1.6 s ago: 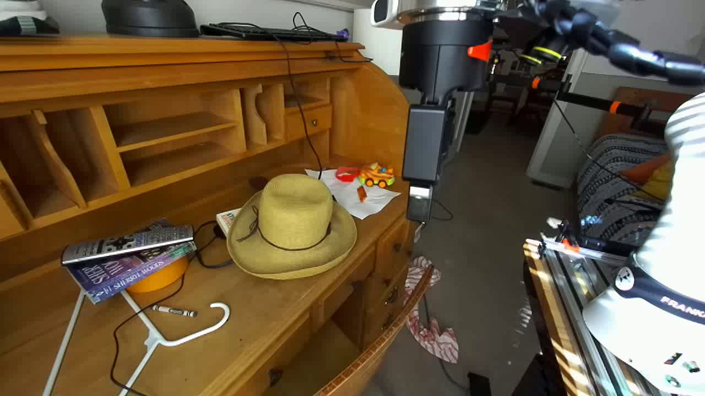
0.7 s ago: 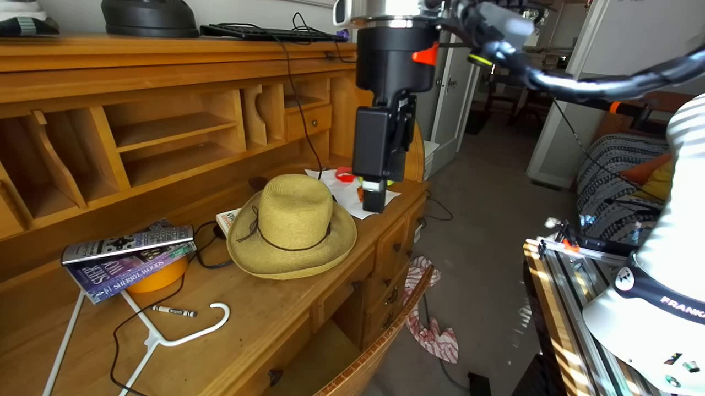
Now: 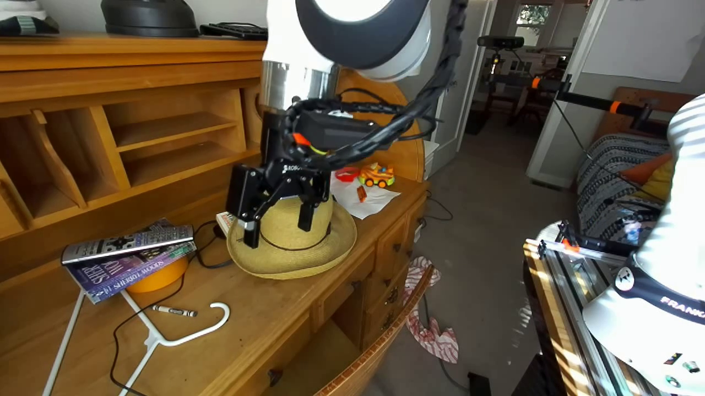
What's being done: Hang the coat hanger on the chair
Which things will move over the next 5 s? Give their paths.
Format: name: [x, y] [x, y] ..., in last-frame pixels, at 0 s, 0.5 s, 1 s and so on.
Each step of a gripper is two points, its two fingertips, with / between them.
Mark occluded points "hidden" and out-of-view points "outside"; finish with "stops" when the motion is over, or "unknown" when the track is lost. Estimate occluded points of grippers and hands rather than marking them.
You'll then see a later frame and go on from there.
white plastic coat hanger: [123, 345] [123, 345] [123, 345] [123, 345] [123, 345] [123, 345] [123, 345] [123, 346] [114, 349] [93, 355] [81, 367]
gripper: [303, 229]/[255, 245] [267, 259]/[212, 270] [264, 260]/[208, 270] [264, 282]/[209, 296] [262, 292]/[211, 308] [253, 298]/[207, 314] [236, 308]/[216, 316] [238, 310]/[218, 318] [227, 309]/[220, 311] [207, 309]/[200, 312] [211, 317]/[204, 320]

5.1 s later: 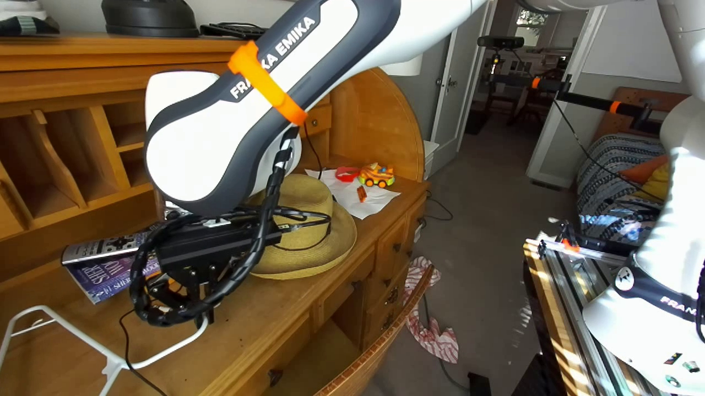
white plastic coat hanger: [79, 369] [68, 382] [57, 394] hidden hidden hidden hidden hidden hidden hidden hidden
gripper: [210, 319]/[203, 322] [200, 331]/[193, 334] [185, 354]/[178, 357] [174, 362]/[166, 365] [170, 371]/[161, 375] [172, 358]/[134, 375] [166, 331]/[88, 365] [167, 340]/[119, 368] [153, 358]/[130, 374] [142, 367]/[111, 390] [147, 370]/[121, 390]

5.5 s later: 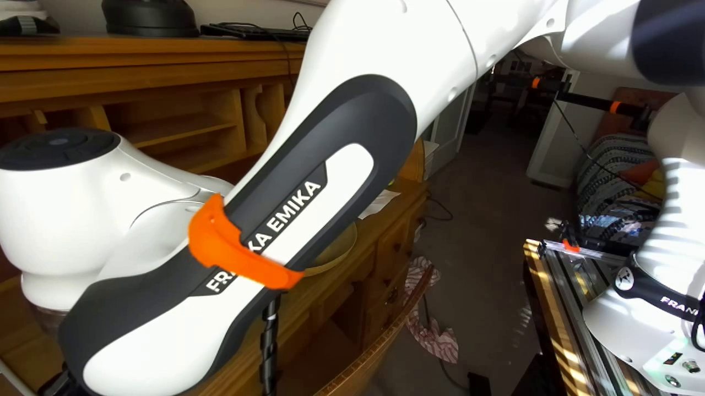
thin black cable: hidden [165, 326] [237, 303] [274, 287] [279, 288] [278, 293] stops
gripper: [128, 383]/[126, 385] [144, 354]/[141, 355] [221, 275]/[219, 276] [279, 244]/[277, 245] [291, 244]/[278, 254] [254, 263]/[201, 289] [232, 301]/[156, 329] [223, 335]/[150, 359] [217, 354]/[142, 382] [209, 365]/[133, 386] [203, 373]/[132, 386]

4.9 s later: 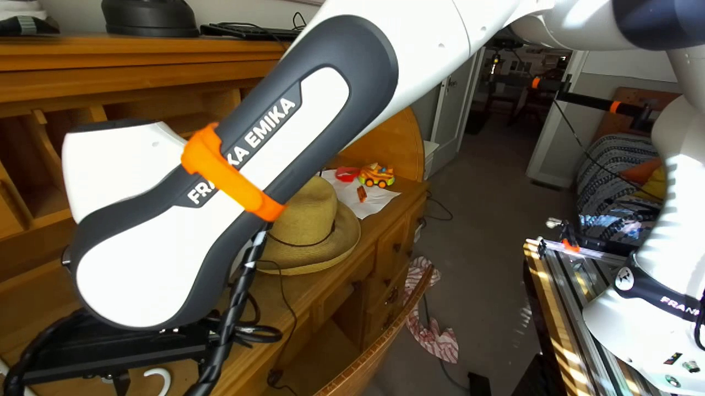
gripper: [203, 372]/[131, 386] [189, 385]/[133, 395] [178, 391]/outside [164, 392]/[153, 393] [164, 390]/[155, 391] [169, 382]/[161, 383] [189, 382]/[181, 383] [233, 390]/[224, 392] [293, 389]/[284, 392] [325, 379]/[317, 380] [357, 374]/[349, 376]

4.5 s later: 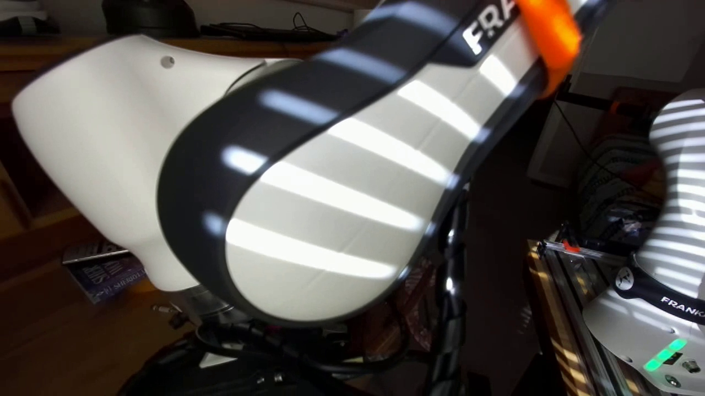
white plastic coat hanger: hidden hidden hidden hidden hidden hidden hidden hidden hidden [402, 394] [380, 394]
gripper: [323, 379]/[315, 381] [355, 374]/[347, 376] [375, 370]/[367, 372] [355, 328]/[348, 331] [346, 331]/[339, 335] [350, 339]/[344, 345] [363, 337]/[357, 343] [370, 336]/[366, 342] [379, 327]/[360, 352] [385, 318]/[343, 367] [358, 316]/[296, 357]

